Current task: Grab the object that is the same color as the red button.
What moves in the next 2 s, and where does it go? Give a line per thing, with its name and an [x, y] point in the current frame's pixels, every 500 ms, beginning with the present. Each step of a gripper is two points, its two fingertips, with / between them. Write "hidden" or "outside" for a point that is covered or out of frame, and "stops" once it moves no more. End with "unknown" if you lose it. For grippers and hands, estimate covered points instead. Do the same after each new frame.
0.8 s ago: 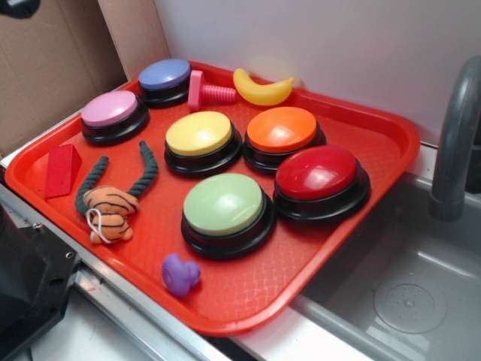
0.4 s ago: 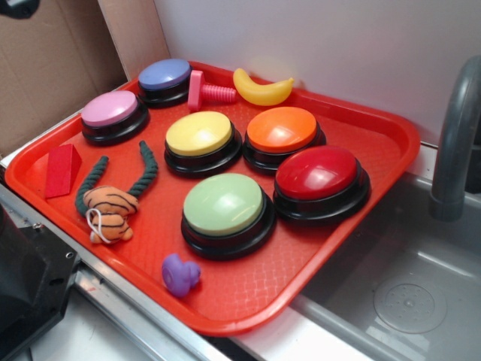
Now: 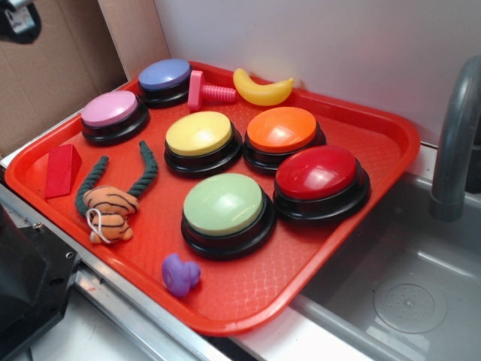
robot's right gripper: outside/[31, 41] outside/[49, 84] [12, 129]/[65, 128] [33, 158]/[82, 154] [43, 163]/[90, 159]

